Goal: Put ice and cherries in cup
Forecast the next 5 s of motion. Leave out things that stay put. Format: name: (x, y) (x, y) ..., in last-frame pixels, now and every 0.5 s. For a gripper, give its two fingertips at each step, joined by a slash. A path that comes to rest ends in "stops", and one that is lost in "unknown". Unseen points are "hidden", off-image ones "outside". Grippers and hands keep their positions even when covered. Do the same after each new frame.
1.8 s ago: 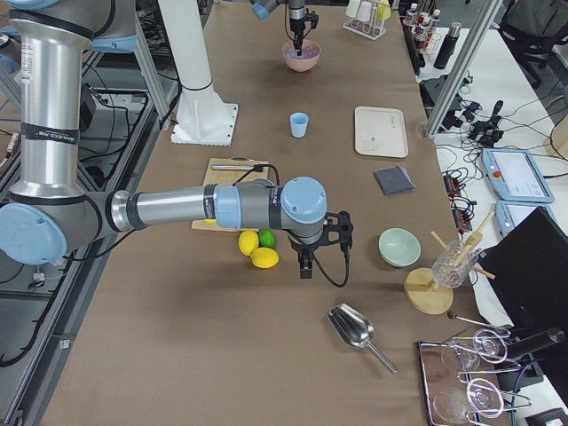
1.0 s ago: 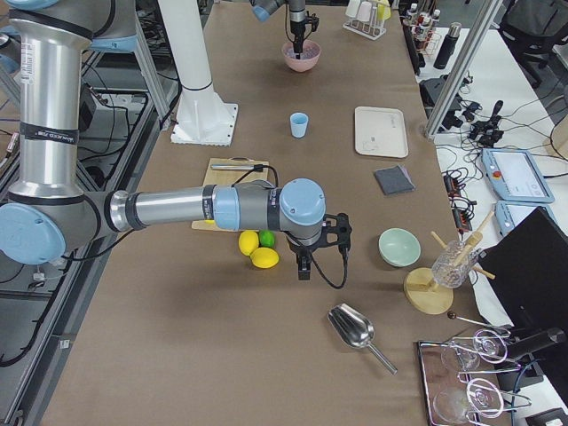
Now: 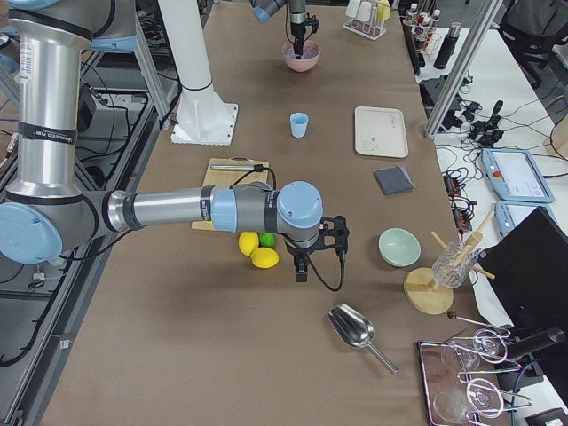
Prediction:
robot's left gripper: (297, 59)/(295, 64) (297, 60)/(295, 64) (296, 62)/(296, 63) (296, 61)/(296, 61) (298, 59)/(296, 62) (300, 59)/(297, 65) (300, 61)/(298, 66) (300, 61)/(298, 66) (299, 61)/(298, 64) (302, 56)/(301, 59) (311, 48)/(309, 50)

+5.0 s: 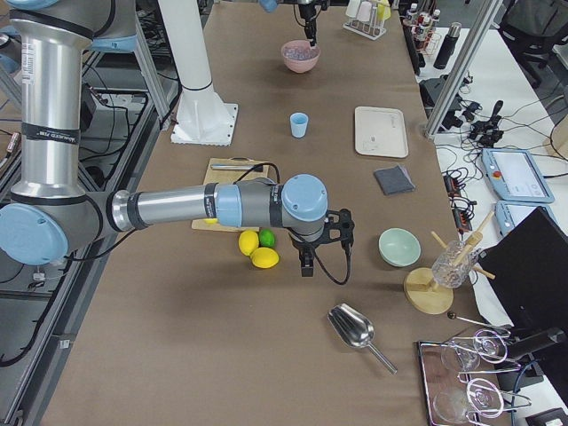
clear ice cube: (313, 47) (310, 67) (306, 86) (304, 100) (304, 108) hidden hidden hidden hidden hidden hidden
robot's left gripper: (311, 48)/(310, 50) (321, 62)/(319, 64) (309, 87)/(308, 89) (303, 102)/(301, 104) (303, 108)/(302, 111) (302, 113)/(301, 115) (301, 110)/(298, 116) (302, 100)/(297, 107) (310, 80)/(304, 86) (315, 57)/(309, 63) (318, 48)/(312, 54)
robot's right gripper: (306, 236)/(307, 268) (306, 236)/(308, 268) (307, 236)/(309, 268) (307, 235)/(309, 267) (308, 233)/(310, 265) (308, 233)/(311, 264) (307, 234)/(310, 266) (314, 226)/(318, 257) (324, 198)/(329, 226) (331, 179)/(337, 203) (320, 172)/(325, 192)

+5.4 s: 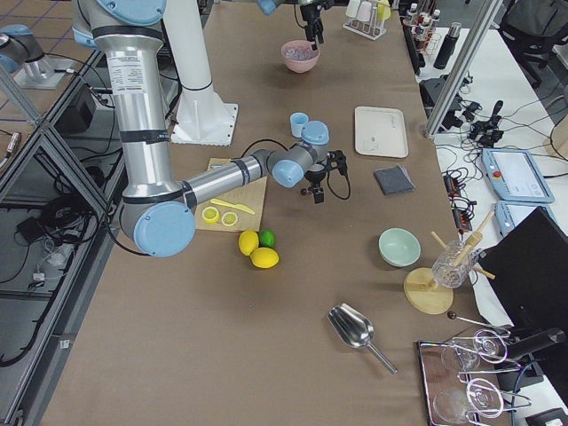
dark red cherries: (307, 191) (307, 191) (307, 191) (307, 191) (307, 191) (307, 191) (307, 191) (307, 191) (308, 188) (315, 171) (321, 155)
robot's right gripper: (312, 183)/(317, 203) (308, 186)/(313, 206) (305, 184)/(308, 202) (305, 184)/(308, 200) (308, 187)/(310, 201) (309, 187)/(312, 200) (310, 185)/(312, 197) (310, 188)/(311, 198) (310, 190)/(310, 191) (318, 175)/(318, 175) (324, 152)/(324, 153)

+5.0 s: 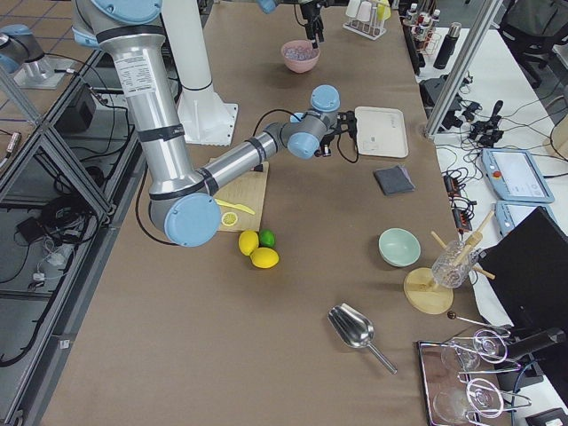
dark red cherries: (321, 154) (312, 131) (303, 121) (299, 120) hidden hidden hidden hidden hidden hidden hidden
robot's left gripper: (318, 46)/(312, 51) (319, 44)/(313, 50) (321, 41)/(316, 47) (321, 40)/(317, 47) (322, 40)/(317, 46) (328, 38)/(325, 44) (341, 26)/(341, 33) outside outside outside outside
robot's right gripper: (324, 152)/(324, 152) (316, 128)/(316, 129) (306, 113)/(306, 113) (301, 112)/(301, 113) (299, 107)/(301, 119) (311, 101)/(312, 120) (330, 118)/(333, 136) (337, 169)/(341, 192) (315, 235)/(317, 265) (280, 273)/(280, 305) (274, 277)/(271, 311)

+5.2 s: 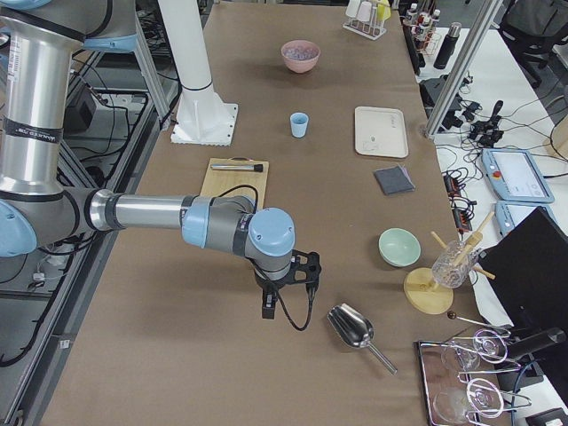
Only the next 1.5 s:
robot's right gripper: (274, 277)/(270, 311) (281, 272)/(276, 304) (286, 266)/(283, 297) (286, 265)/(282, 296)

